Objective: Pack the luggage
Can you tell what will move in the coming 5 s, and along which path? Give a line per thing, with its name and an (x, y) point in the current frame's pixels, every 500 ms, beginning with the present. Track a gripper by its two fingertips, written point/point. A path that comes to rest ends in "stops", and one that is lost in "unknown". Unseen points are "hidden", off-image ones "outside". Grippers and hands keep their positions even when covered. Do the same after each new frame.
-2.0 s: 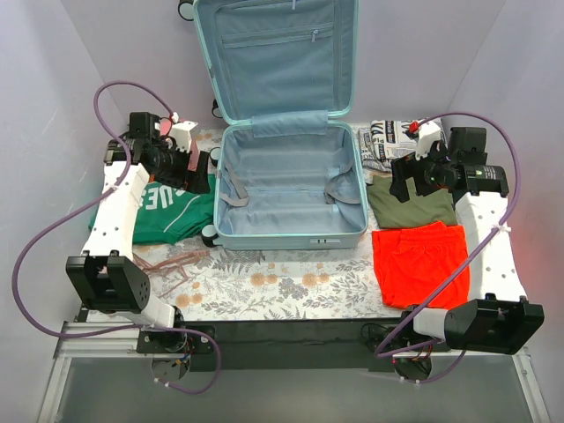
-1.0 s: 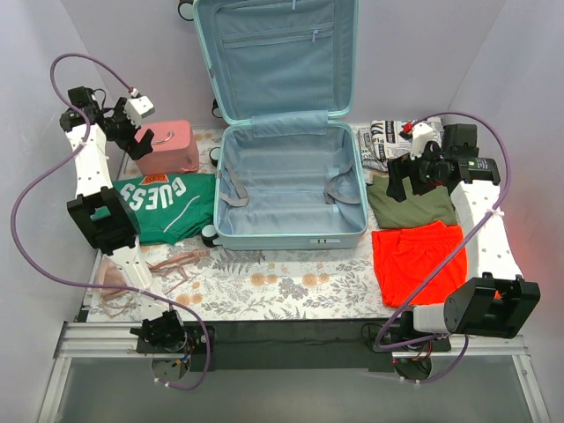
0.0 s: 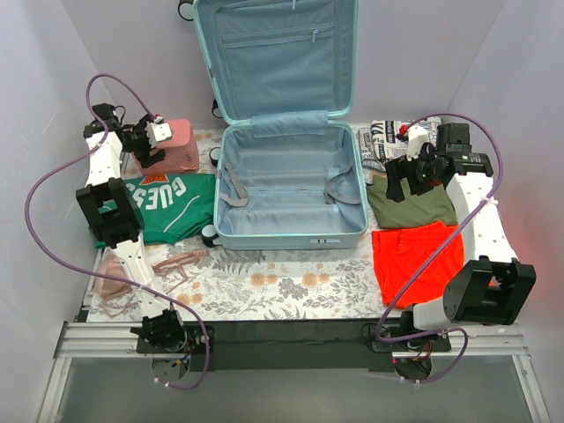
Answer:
pink vanity case: (167, 146) (167, 146) (166, 147) (164, 147) (162, 146) (181, 115) (239, 122) (256, 158) (258, 175) (259, 164) (260, 152)
robot's left gripper: (158, 137)/(165, 159) (159, 134)/(166, 157) (163, 135)/(168, 157) (163, 144)/(165, 154) (158, 140)/(163, 150) (166, 98)/(171, 110) (253, 126)/(255, 139) (261, 153)/(262, 166) (263, 166)/(263, 178) (266, 152)/(266, 165) (260, 118)/(262, 141)

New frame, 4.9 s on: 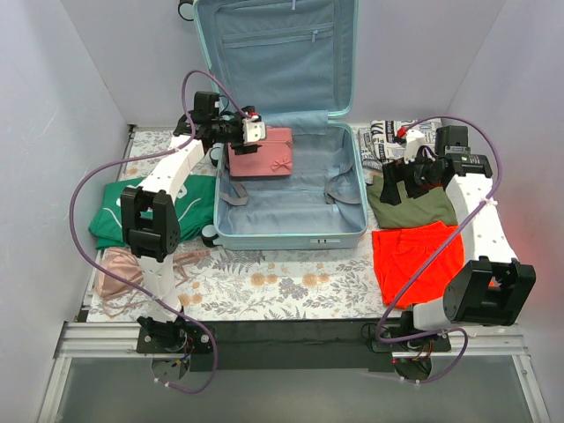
robot's left gripper: (261, 123)/(262, 145) (235, 112)/(248, 128) (221, 136)/(238, 137) (226, 150)/(242, 147) (231, 149)/(243, 147) (230, 146)/(239, 143) (226, 147)/(236, 143) (229, 137)/(239, 134) (226, 142)/(244, 136) (211, 144)/(220, 144) (257, 202)/(259, 203)
robot's right gripper: (381, 199)/(405, 188) (364, 178)/(386, 169) (294, 163)/(312, 156) (281, 152)/(298, 148) (279, 158)/(293, 157) (280, 152)/(290, 154) (278, 146)/(288, 149) (279, 137)/(290, 138) (265, 141)/(278, 139) (270, 136)/(284, 132) (298, 180)/(304, 180)

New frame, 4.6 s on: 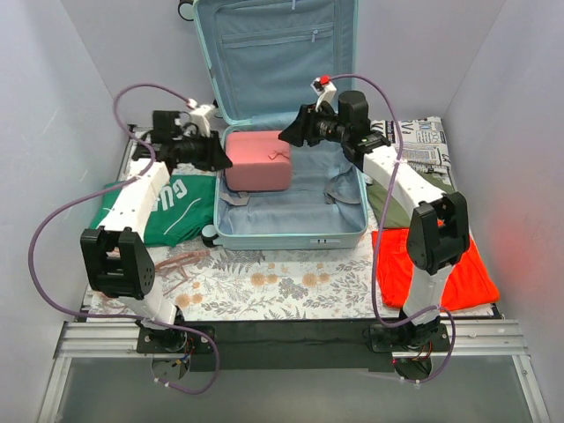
pink vanity case: (257, 161) (260, 157) (263, 153) stops
robot's left gripper: (228, 163)/(233, 165) (259, 198)/(261, 198) (263, 185)/(265, 186) (259, 186)/(261, 186) (256, 184)/(257, 184) (254, 180)/(258, 181) (217, 152)/(240, 155) (178, 201)/(199, 198) (183, 211)/(202, 207) (171, 204)/(194, 200) (185, 196)/(209, 193)
robot's right gripper: (280, 136)/(290, 133) (300, 196)/(306, 196) (308, 216)/(313, 215) (310, 216)/(316, 216) (311, 215)/(317, 214) (313, 214)/(319, 213) (300, 181)/(312, 177) (261, 196)/(270, 189) (280, 234)/(289, 226) (288, 235)/(297, 227) (290, 232)/(299, 225)

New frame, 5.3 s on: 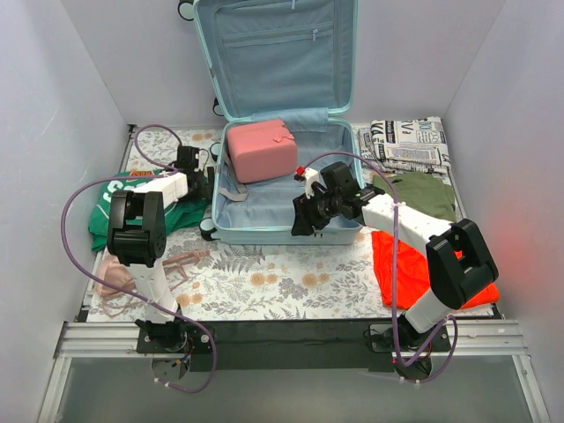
green GUESS shirt: (151, 205) (149, 207) (158, 201) (178, 195) (213, 193) (247, 194) (269, 199) (288, 200) (293, 200) stops
robot's left gripper: (184, 201)/(209, 198) (187, 201)/(190, 201) (185, 186)/(188, 186) (196, 176)/(198, 175) (237, 168)/(239, 167) (289, 182)/(292, 181) (325, 194)/(328, 193) (338, 199)/(341, 198) (335, 198)/(350, 197) (271, 163)/(291, 166) (254, 180)/(273, 184)
robot's right gripper: (293, 231)/(302, 224) (295, 230)/(305, 224) (303, 182)/(319, 174) (360, 184)/(378, 181) (358, 201)/(360, 201) (359, 201)/(359, 201) (359, 201)/(359, 201) (359, 201)/(359, 201) (359, 199)/(360, 198) (356, 171)/(373, 166) (376, 143)/(401, 138)

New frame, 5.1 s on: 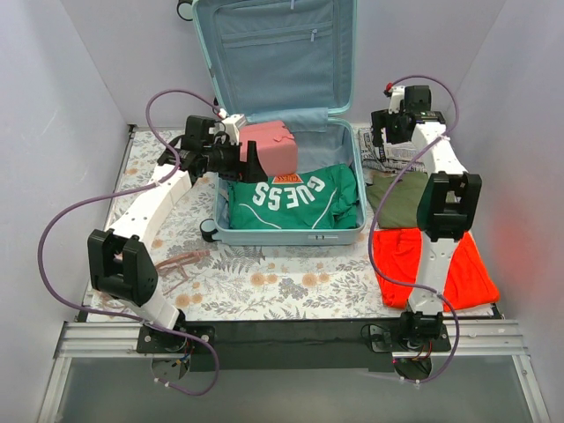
newspaper-print garment: (405, 145) (405, 145) (412, 147) (416, 147) (418, 147) (419, 147) (430, 136) (417, 136) (363, 180) (336, 190) (313, 193)
robot's left gripper: (247, 175)/(267, 178) (234, 176)/(255, 176) (227, 171)/(248, 170) (229, 171)/(249, 170) (229, 170)/(249, 169) (228, 168)/(249, 167) (219, 179)/(239, 173) (203, 182)/(224, 174) (208, 207)/(225, 198) (211, 214)/(224, 207) (212, 214)/(224, 207)
robot's right gripper: (374, 143)/(398, 139) (360, 146)/(383, 141) (368, 160)/(390, 154) (381, 161)/(404, 154) (377, 161)/(401, 153) (392, 152)/(393, 152) (425, 117)/(426, 117) (430, 119)/(431, 119) (359, 164)/(359, 164) (310, 176)/(311, 176) (282, 179)/(282, 179)

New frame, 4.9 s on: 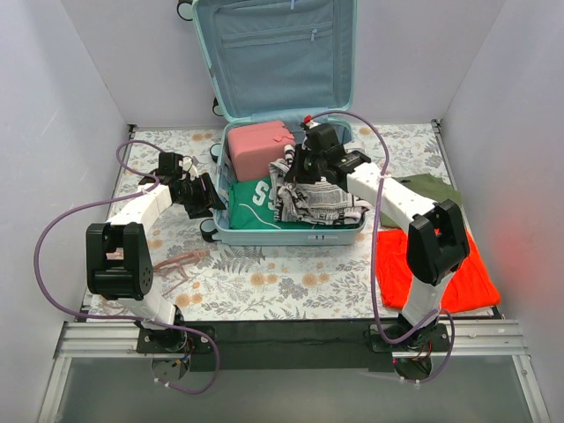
newspaper-print garment: (316, 192) (306, 194) stops
olive green garment: (417, 202) (417, 202) (417, 202) (417, 202) (417, 202) (416, 202) (418, 180) (424, 140) (372, 108) (318, 91) (318, 126)
robot's left gripper: (212, 214)/(224, 207) (210, 216)/(226, 208) (238, 169)/(255, 169) (266, 206)/(283, 207) (257, 187)/(277, 190) (247, 194)/(268, 195) (246, 195)/(266, 197) (237, 190)/(258, 191) (227, 189)/(248, 188) (225, 189)/(245, 188) (221, 191)/(241, 189)
robot's right gripper: (288, 178)/(288, 179) (272, 180)/(284, 181) (322, 156)/(339, 154) (333, 184)/(355, 182) (414, 192)/(443, 194) (406, 204)/(433, 205) (406, 202)/(410, 201) (430, 140)/(432, 140) (376, 108)/(378, 107) (327, 94)/(328, 92) (325, 146)/(325, 144)

